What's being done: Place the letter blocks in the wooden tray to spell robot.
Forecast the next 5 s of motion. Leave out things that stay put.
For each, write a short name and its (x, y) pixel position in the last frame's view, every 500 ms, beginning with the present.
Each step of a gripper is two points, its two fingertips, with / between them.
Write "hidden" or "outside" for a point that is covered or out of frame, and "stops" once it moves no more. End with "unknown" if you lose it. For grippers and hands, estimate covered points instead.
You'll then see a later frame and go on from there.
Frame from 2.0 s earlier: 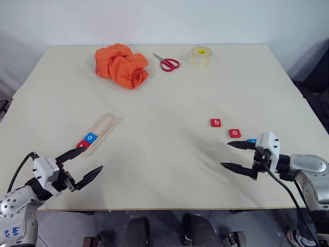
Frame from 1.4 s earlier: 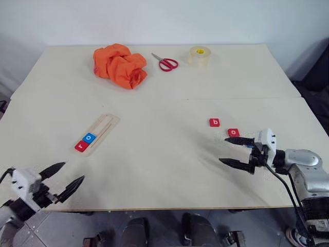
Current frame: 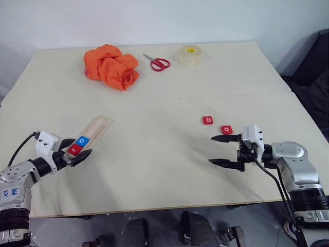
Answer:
wooden tray: (90, 137) (96, 137) (151, 136) (180, 151) (190, 154) (197, 157) stops
red letter r block: (75, 149) (81, 148) (132, 139) (160, 149) (170, 151) (176, 154) stops
blue letter o block: (82, 141) (89, 140) (143, 136) (171, 149) (182, 151) (188, 155) stops
left gripper: (76, 139)/(93, 149) (80, 140)/(95, 150) (138, 129)/(142, 149) (167, 141)/(168, 161) (178, 143)/(178, 163) (178, 136)/(181, 160) (157, 114)/(164, 137) (128, 130)/(132, 154) (127, 142)/(130, 166) (131, 140)/(133, 164) (133, 141)/(136, 165)
right gripper: (210, 138)/(208, 160) (210, 136)/(207, 157) (217, 140)/(214, 162) (234, 144)/(228, 166) (238, 145)/(230, 166) (239, 144)/(231, 165) (242, 141)/(231, 160) (249, 138)/(232, 151) (252, 140)/(233, 150) (251, 134)/(231, 145) (240, 121)/(222, 131)

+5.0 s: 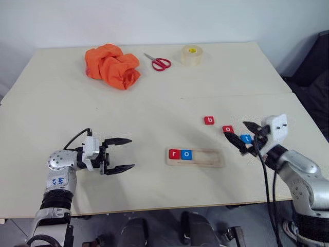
red letter b block: (209, 120) (208, 119) (207, 119) (214, 129) (223, 141) (228, 148) (230, 152) (231, 154) (230, 150) (216, 146) (197, 150)
left gripper: (133, 140)/(135, 165) (139, 144)/(142, 170) (140, 148)/(141, 174) (141, 146)/(142, 172) (142, 145)/(143, 171) (144, 145)/(144, 171) (145, 148)/(145, 174) (146, 152)/(146, 180) (146, 153)/(147, 180) (146, 150)/(147, 177) (146, 150)/(147, 177)
right gripper: (242, 122)/(224, 132) (213, 109)/(197, 116) (208, 113)/(195, 121) (215, 123)/(204, 129) (227, 136)/(216, 141) (233, 141)/(221, 149) (235, 140)/(222, 155) (230, 143)/(225, 164) (229, 144)/(227, 158) (216, 140)/(214, 151) (196, 144)/(195, 155)

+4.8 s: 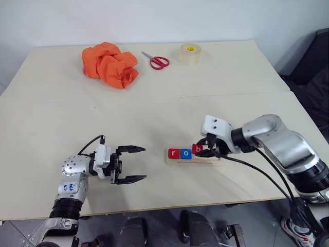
right gripper: (197, 143)/(195, 154) (196, 146)/(194, 157) (199, 147)/(198, 158) (200, 148)/(199, 160) (201, 149)/(199, 162) (197, 154)/(196, 157) (196, 154)/(195, 156) (206, 147)/(205, 149) (207, 145)/(206, 148) (209, 143)/(207, 148) (223, 144)/(216, 153)

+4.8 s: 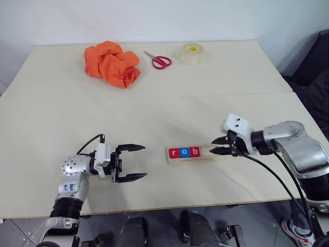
red letter o block: hidden hidden (230, 129) (230, 129) (231, 129) (232, 128) (237, 129) (237, 151) (233, 154) stops
right gripper: (211, 143)/(209, 151) (240, 146)/(228, 156) (261, 147)/(242, 157) (249, 137)/(231, 145) (236, 127)/(220, 133) (232, 122)/(220, 126) (239, 123)/(228, 126) (239, 143)/(228, 146) (244, 143)/(225, 147) (244, 140)/(230, 158) (235, 147)/(229, 160)

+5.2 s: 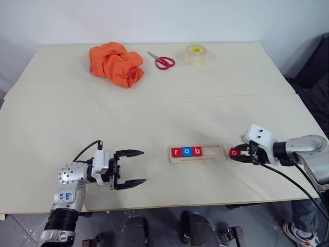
red letter o block: (234, 153) (223, 147) (210, 147) (207, 149) stops
blue letter t block: hidden hidden (249, 138) hidden hidden hidden (247, 138) (247, 138) (249, 138) (249, 137) (245, 144)
left gripper: (144, 153)/(147, 180) (145, 148)/(147, 175) (145, 149)/(148, 175) (144, 149)/(148, 175) (144, 149)/(148, 175) (145, 148)/(149, 174) (146, 145)/(149, 171) stops
right gripper: (234, 147)/(230, 157) (221, 141)/(220, 153) (208, 141)/(209, 153) (204, 143)/(205, 154) (201, 142)/(205, 159) (211, 134)/(209, 154) (250, 144)/(235, 160) (276, 149)/(254, 158) (267, 140)/(245, 145) (256, 135)/(240, 137) (252, 142)/(239, 144)

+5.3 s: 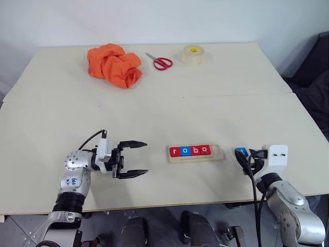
blue letter t block: (242, 152) (243, 154) (243, 154) (240, 151) (223, 142) (220, 145) (217, 148) stops
left gripper: (148, 144)/(149, 170) (148, 145)/(149, 171) (148, 146)/(150, 172) (147, 147)/(150, 173) (148, 147)/(151, 173) (148, 148)/(151, 174) (148, 149)/(152, 175) (148, 148)/(152, 175) (149, 147)/(153, 173) (149, 147)/(153, 173) (133, 132)/(141, 155)
right gripper: (249, 149)/(235, 151) (249, 141)/(233, 153) (239, 141)/(236, 161) (236, 142)/(237, 158) (222, 136)/(222, 148) (219, 139)/(219, 151) (216, 142)/(217, 154) (215, 140)/(217, 158) (224, 146)/(223, 148) (219, 145)/(218, 147) (233, 135)/(233, 155)

